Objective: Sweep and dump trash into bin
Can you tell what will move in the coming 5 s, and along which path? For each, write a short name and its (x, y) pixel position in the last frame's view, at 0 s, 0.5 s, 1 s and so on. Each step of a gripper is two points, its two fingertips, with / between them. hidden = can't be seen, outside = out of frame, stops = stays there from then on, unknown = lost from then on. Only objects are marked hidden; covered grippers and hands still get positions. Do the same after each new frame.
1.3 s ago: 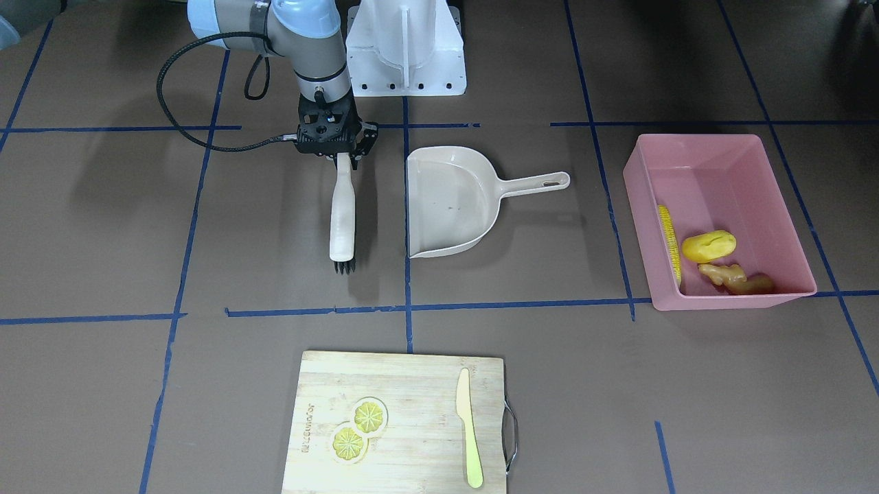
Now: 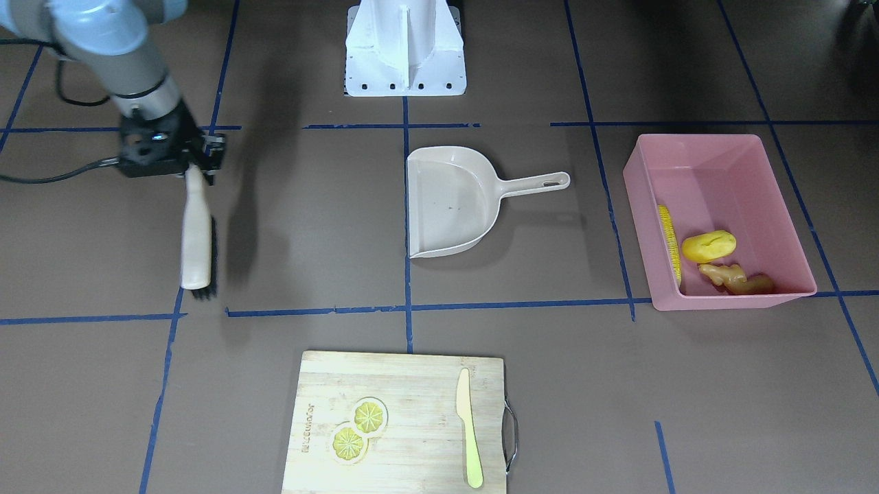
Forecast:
white hand brush with black bristles: (198, 240) (65, 230) (29, 224) (12, 218) (16, 212) (21, 205) stops
robot's right gripper: (224, 186)/(209, 188) (100, 178)/(84, 180) (58, 173)/(44, 174) (50, 176)/(37, 177) (59, 176)/(24, 177) (38, 175)/outside outside outside outside outside outside

